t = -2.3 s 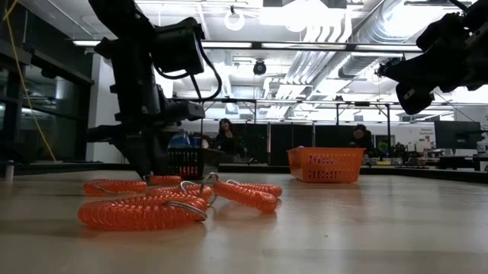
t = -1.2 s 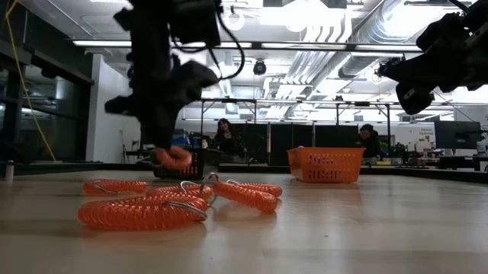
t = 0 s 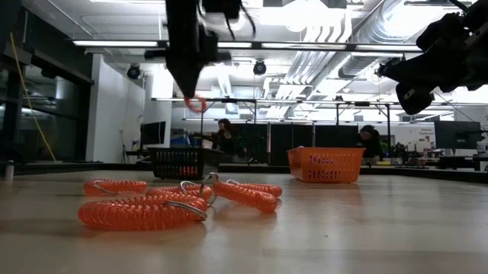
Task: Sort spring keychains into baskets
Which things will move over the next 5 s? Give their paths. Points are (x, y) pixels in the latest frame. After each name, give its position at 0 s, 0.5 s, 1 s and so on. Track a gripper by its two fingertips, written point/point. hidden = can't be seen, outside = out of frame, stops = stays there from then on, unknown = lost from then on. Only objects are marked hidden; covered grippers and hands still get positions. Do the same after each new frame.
red spring keychain: (195, 104) (203, 126) (193, 142) (192, 143) (189, 153) (186, 163) (184, 170) stops
robot's left gripper: (188, 98)/(188, 98) (196, 121)/(197, 121) (189, 133)/(190, 133) (187, 135)/(188, 135) (176, 134)/(184, 135) (163, 126)/(171, 126) (144, 115)/(158, 114) (92, 155)/(99, 158) (103, 173)/(111, 176) (117, 172)/(126, 175) (125, 174)/(127, 174)

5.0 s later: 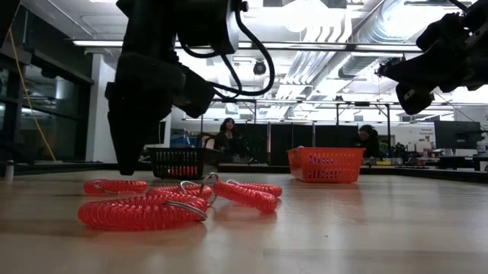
red spring keychain: (115, 187) (115, 187) (115, 187) (115, 187) (124, 186) (156, 173) (202, 126) (202, 125) (202, 124) (201, 123) (192, 144)
robot's left gripper: (125, 174)/(127, 174) (116, 189)/(112, 190) (117, 204)/(110, 207) (128, 206)/(116, 208) (124, 207)/(123, 207) (159, 173)/(159, 173) (194, 129)/(195, 129) (203, 103)/(204, 103) (195, 114)/(196, 114) (194, 120)/(195, 120) (184, 146)/(185, 146)

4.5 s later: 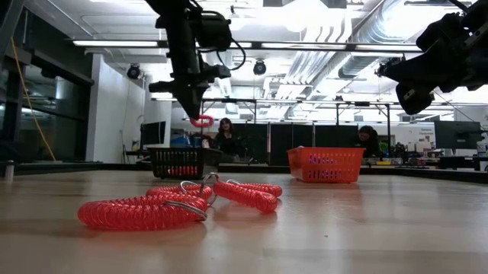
red spring keychain: (201, 123) (192, 144) (184, 161) stops
robot's left gripper: (194, 120)/(195, 120) (184, 146)/(185, 146) (183, 147)/(190, 147) (190, 131)/(197, 130) (240, 109)/(253, 102) (255, 125)/(269, 116) (273, 121)/(273, 119) (267, 148)/(259, 150) (272, 169)/(252, 176) (269, 181)/(248, 187) (253, 202)/(232, 205)

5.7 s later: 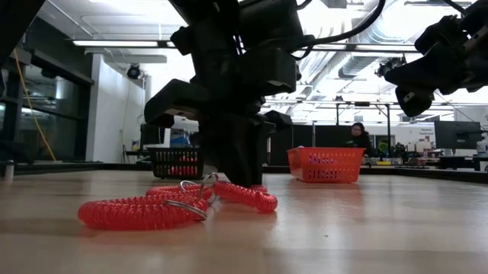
red spring keychain: (242, 191) (258, 163) (261, 127) (240, 111) (205, 117) (195, 135) (200, 142) (194, 157) stops
robot's left gripper: (236, 222)/(229, 223) (250, 195)/(247, 195) (257, 129)/(257, 127) (231, 122)/(232, 121) (189, 110)/(190, 110) (190, 131)/(192, 131) (191, 138)/(193, 138) (188, 138)/(194, 138) (188, 139)/(195, 138) (170, 132)/(181, 130) (153, 136)/(173, 130)

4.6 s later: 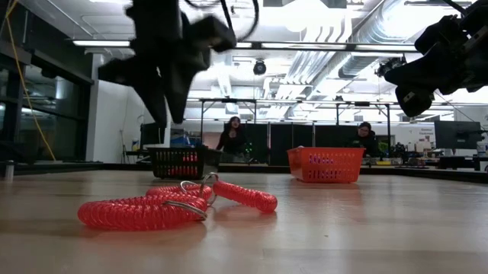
red spring keychain: (179, 193) (179, 193) (179, 193) (176, 193) (173, 193) (166, 171) (182, 132) (189, 128) (193, 132) (187, 139) (185, 158)
robot's left gripper: (165, 128)/(178, 125) (157, 147)/(177, 140) (149, 201)/(169, 199) (138, 222)/(155, 224) (143, 223)/(145, 223) (163, 170)/(165, 170) (169, 115)/(170, 115) (184, 118)/(185, 118) (186, 124)/(186, 124) (180, 128)/(181, 129) (178, 130)/(183, 132)

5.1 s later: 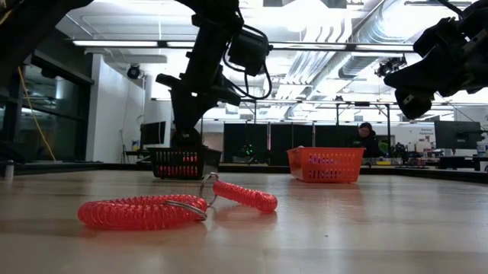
red spring keychain: (242, 196) (242, 196) (242, 196) (242, 196) (242, 196) (242, 196) (234, 195) (232, 198) (234, 185) (238, 163) (241, 145)
robot's left gripper: (177, 129)/(184, 132) (180, 125)/(187, 127) (203, 117)/(217, 115) (198, 161)/(210, 159) (233, 164)/(247, 158) (229, 165)/(248, 160) (216, 187)/(233, 185) (199, 217)/(210, 223) (199, 227)/(205, 235) (213, 212)/(214, 213) (235, 128)/(236, 128)

